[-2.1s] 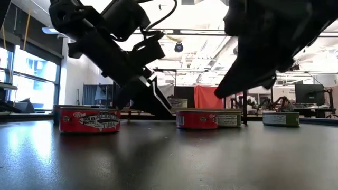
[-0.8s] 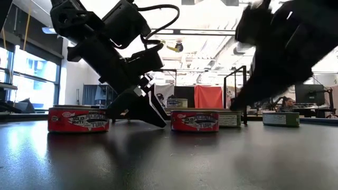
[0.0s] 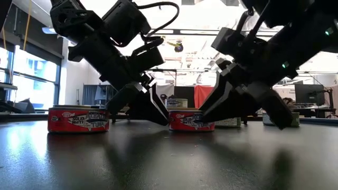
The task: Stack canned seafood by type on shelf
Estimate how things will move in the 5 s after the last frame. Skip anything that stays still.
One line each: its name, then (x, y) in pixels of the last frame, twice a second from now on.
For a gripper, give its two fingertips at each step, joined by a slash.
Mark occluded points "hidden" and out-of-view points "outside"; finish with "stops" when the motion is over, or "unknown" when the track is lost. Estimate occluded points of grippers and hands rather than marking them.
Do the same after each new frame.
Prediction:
red tuna can: (192, 121) (205, 121) (211, 100) (194, 87) (184, 117) (182, 117) (181, 118) (184, 118) (184, 117) (169, 114) (157, 112)
left gripper: (167, 124)/(170, 117) (155, 96)/(158, 87) (112, 74)/(117, 66) (99, 68)/(102, 59) (101, 67)/(103, 58) (100, 71)/(102, 62) (99, 75)/(100, 65) (98, 78)/(100, 68) (102, 77)/(105, 68) (114, 77)/(118, 70) (124, 80)/(130, 74)
right gripper: (201, 121)/(199, 111) (203, 116)/(201, 110) (213, 93)/(210, 89) (195, 72)/(197, 67) (192, 82)/(189, 80) (188, 96)/(186, 92) (183, 109)/(183, 105) (185, 115)/(185, 111) (186, 110)/(185, 107) (169, 104)/(170, 101) (156, 97)/(159, 94)

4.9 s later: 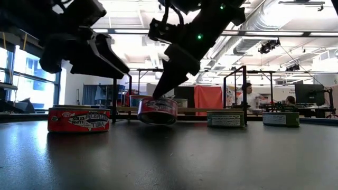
red tuna can: (157, 111) (156, 115) (156, 118) (156, 119) (159, 117) (169, 105) (184, 87) (199, 69) (205, 72) (205, 89) (205, 103)
red tuna can: (79, 120) (80, 121) (81, 121) (85, 121) stops
left gripper: (123, 77)/(128, 71) (131, 92)/(139, 85) (140, 107)/(149, 100) (148, 114)/(153, 109) (153, 111)/(156, 107) (151, 101)/(152, 98) (141, 89)/(141, 86) (132, 78)/(131, 75) (121, 69)/(120, 67) (108, 64)/(108, 61) (100, 55)/(100, 53)
right gripper: (155, 99)/(158, 96) (160, 88)/(161, 85) (165, 77)/(165, 74) (188, 61)/(186, 58) (199, 68)/(197, 64) (201, 74)/(200, 69) (203, 69)/(204, 63) (206, 64)/(208, 56) (205, 72)/(209, 65) (204, 89)/(206, 84) (203, 102)/(205, 98)

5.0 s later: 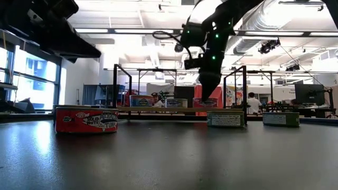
red tuna can: (205, 103) (205, 103) (206, 103) (207, 103) (208, 103) (210, 103) (211, 103) stops
right gripper: (203, 102)/(205, 98) (202, 102)/(204, 98) (202, 97)/(204, 94) (206, 98)/(208, 96) (208, 99)/(210, 96) (205, 98)/(207, 95) (203, 96)/(205, 94) (205, 97)/(208, 95) (209, 99)/(212, 97) (212, 100)/(214, 97) (213, 100)/(215, 98)

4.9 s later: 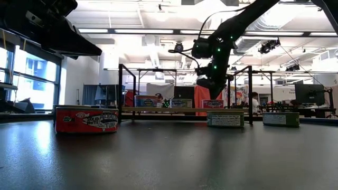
left gripper: (101, 53)/(101, 51) (101, 53)/(101, 51) (101, 53)/(101, 51) (101, 53)/(101, 51) (102, 53)/(102, 50) (102, 55)/(102, 53) (108, 58)/(108, 55) (114, 54)/(114, 51) (119, 49)/(119, 45) (124, 44)/(124, 40) (101, 19)/(99, 16)
right gripper: (213, 100)/(215, 98) (204, 100)/(207, 98) (182, 101)/(186, 99) (180, 101)/(184, 99) (178, 97)/(181, 96) (168, 75)/(171, 73) (208, 68)/(207, 65) (243, 55)/(241, 51) (275, 40)/(273, 36) (306, 25)/(304, 21) (257, 63)/(252, 53)

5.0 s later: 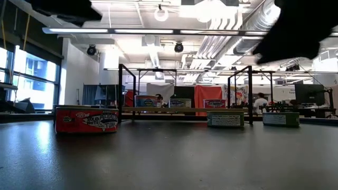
blue can with gold pull-tab lid: (72, 115) (72, 115) (72, 115) (72, 115) (72, 115) (79, 115) (86, 106) (113, 107) (137, 107) (150, 107) (151, 90)
left gripper: (101, 19)/(99, 16) (69, 56)/(71, 54) (67, 93)/(71, 88) (68, 104)/(73, 98) (70, 109)/(75, 102) (76, 110)/(79, 105) (82, 96)/(86, 91) (98, 87)/(100, 83) (117, 92)/(119, 88) (142, 99)/(142, 94) (151, 90)/(144, 86)
right gripper: (257, 63)/(252, 53) (232, 70)/(225, 61) (232, 70)/(224, 59) (231, 69)/(223, 59) (229, 69)/(221, 59) (229, 69)/(220, 59) (228, 69)/(220, 58) (229, 68)/(222, 57) (229, 68)/(222, 57) (229, 68)/(222, 57) (218, 52)/(213, 43)

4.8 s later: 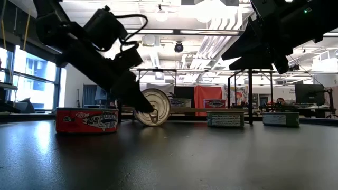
blue can with gold pull-tab lid: (152, 107) (149, 64) (144, 28) (143, 24) (141, 23) (136, 25) (139, 26) (139, 28) (157, 27) (175, 26) (175, 8)
left gripper: (152, 111)/(146, 105) (150, 59)/(141, 59) (145, 15)/(137, 33) (145, 10)/(137, 33) (143, 8)/(136, 32) (137, 9)/(133, 34) (128, 10)/(133, 35) (142, 9)/(137, 37) (142, 10)/(138, 22) (141, 11)/(138, 7) (158, 33)/(159, 28)
right gripper: (229, 68)/(222, 57) (200, 29)/(199, 21) outside (167, 38)/(154, 7) (160, 36)/(148, 7) (151, 38)/(144, 8) (148, 40)/(149, 9) (152, 41)/(143, 12) (172, 33)/(166, 17) (192, 25)/(188, 22) (192, 4)/(188, 3)

